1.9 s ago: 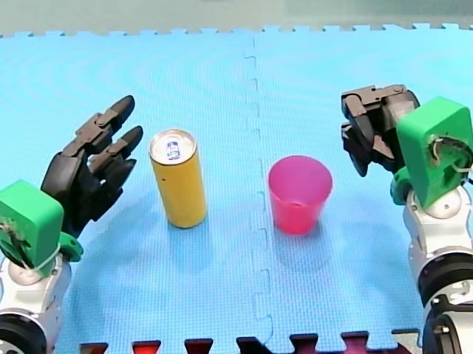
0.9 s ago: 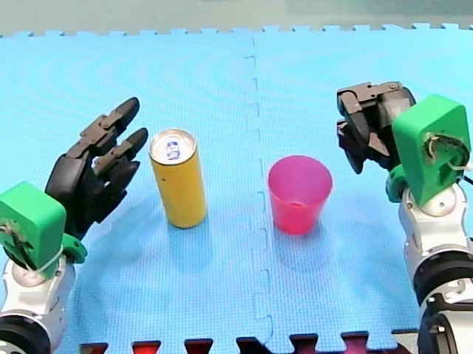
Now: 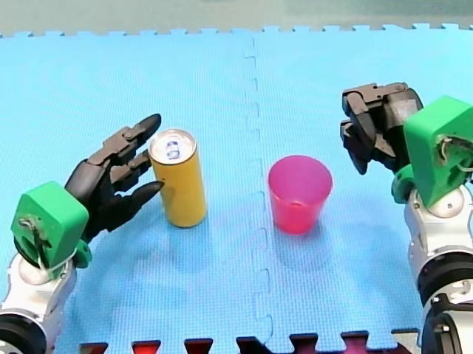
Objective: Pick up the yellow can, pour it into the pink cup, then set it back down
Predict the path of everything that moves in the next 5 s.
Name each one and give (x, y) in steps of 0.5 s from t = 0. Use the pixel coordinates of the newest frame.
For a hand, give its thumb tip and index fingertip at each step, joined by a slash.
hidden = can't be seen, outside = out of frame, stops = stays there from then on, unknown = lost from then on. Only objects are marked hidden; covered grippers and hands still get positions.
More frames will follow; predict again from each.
left robot hand: (162, 184)/(158, 117) (160, 183)/(155, 116) (163, 185)/(158, 120) (171, 184)/(167, 120) (178, 181)/(174, 118) (181, 180)/(177, 117) (182, 187)/(176, 124) (183, 191)/(176, 127) (188, 184)/(180, 122) (182, 182)/(169, 118) (178, 182)/(163, 117)
right robot hand: (363, 173)/(370, 147) (365, 173)/(374, 148) (372, 172)/(381, 146) (376, 171)/(385, 145) (377, 171)/(386, 145) (379, 172)/(388, 146) (384, 170)/(393, 145) (387, 170)/(397, 144) (388, 170)/(397, 144) stops

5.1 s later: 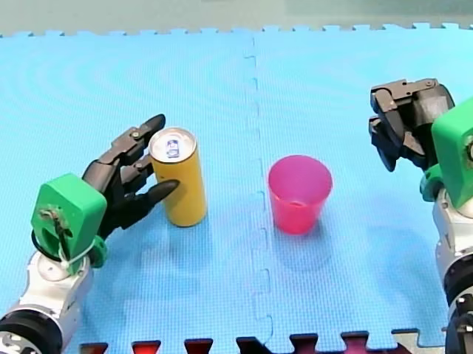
left robot hand: (178, 182)/(163, 117) (189, 184)/(173, 117) (190, 184)/(167, 116) (188, 184)/(161, 115) (192, 187)/(167, 116) (203, 198)/(180, 123) (207, 199)/(184, 123) (204, 195)/(181, 121) (196, 191)/(171, 117) (199, 192)/(176, 119) (202, 190)/(179, 120)

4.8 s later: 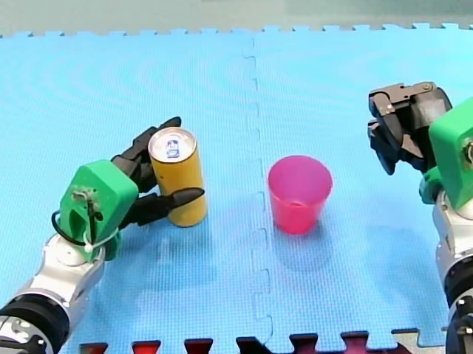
yellow can: (179, 177) (179, 176) (178, 174) (177, 170) (175, 171) (171, 158) (170, 145) (173, 137) (182, 131) (197, 127) (209, 126)
left robot hand: (202, 191)/(179, 119) (202, 188)/(179, 120) (200, 185)/(179, 121) (199, 182)/(177, 124) (196, 183)/(173, 127) (192, 170)/(168, 115) (192, 159)/(168, 102) (195, 154)/(173, 96) (204, 146)/(181, 89) (218, 144)/(198, 85) (229, 145)/(213, 85)
right robot hand: (390, 173)/(399, 148) (391, 174)/(398, 150) (391, 176)/(397, 151) (391, 176)/(397, 151) (391, 176)/(397, 151) (389, 177)/(395, 152) (385, 177)/(391, 152) (382, 177)/(388, 152) (379, 177)/(386, 152) (376, 178)/(382, 153) (374, 178)/(380, 153)

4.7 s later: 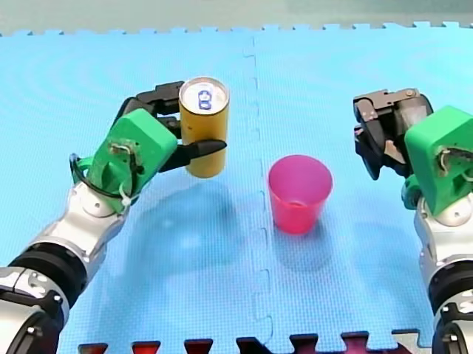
yellow can: (204, 126) (212, 125) (220, 125) (227, 122) (233, 112) (241, 107) (250, 105) (255, 109) (249, 107) (245, 106) (245, 102)
left robot hand: (225, 145)/(207, 85) (232, 145)/(217, 85) (240, 145)/(227, 85) (246, 143)/(234, 82) (251, 133)/(237, 71) (258, 129)/(245, 66) (267, 128)/(256, 64) (271, 133)/(262, 68) (266, 132)/(259, 66) stops
right robot hand: (375, 178)/(381, 153) (373, 178)/(379, 153) (372, 177)/(378, 152) (373, 176)/(380, 150) (378, 175)/(385, 150) (382, 175)/(390, 150) stops

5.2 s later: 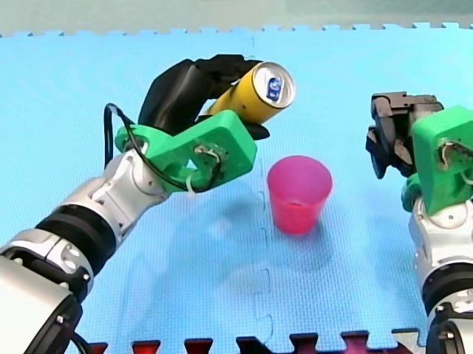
yellow can: (246, 101) (251, 102) (253, 105) (251, 111) (248, 117) (247, 119) (246, 119) stops
left robot hand: (268, 133)/(263, 65) (273, 135)/(268, 66) (276, 138)/(272, 69) (267, 145)/(272, 77) (257, 152)/(271, 85) (253, 154)/(270, 88) (252, 153)/(270, 87) (251, 152)/(271, 87) (250, 152)/(272, 88) (249, 151)/(273, 88) (249, 148)/(272, 84)
right robot hand: (380, 177)/(388, 153) (387, 174)/(396, 149) stops

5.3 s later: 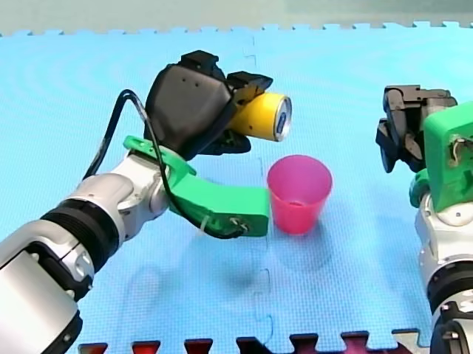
yellow can: (245, 113) (240, 100) (220, 102) (199, 104) (182, 108) (171, 115) (157, 125) (154, 129) (159, 134) (166, 141) (172, 149)
left robot hand: (249, 146)/(271, 81) (253, 134)/(256, 63) (239, 135)/(229, 64) (221, 133)/(202, 64) (210, 128)/(182, 66) (198, 126)/(162, 73) (179, 131)/(141, 89) (174, 133)/(136, 96) (182, 141)/(147, 98) (189, 150)/(158, 104) (196, 159)/(169, 109)
right robot hand: (388, 171)/(398, 146) (388, 170)/(400, 145) (390, 172)/(402, 147) (392, 173)/(403, 148) (392, 174)/(404, 149) (393, 174)/(405, 149) (394, 174)/(405, 149) (396, 175)/(405, 149) (397, 175)/(407, 149) stops

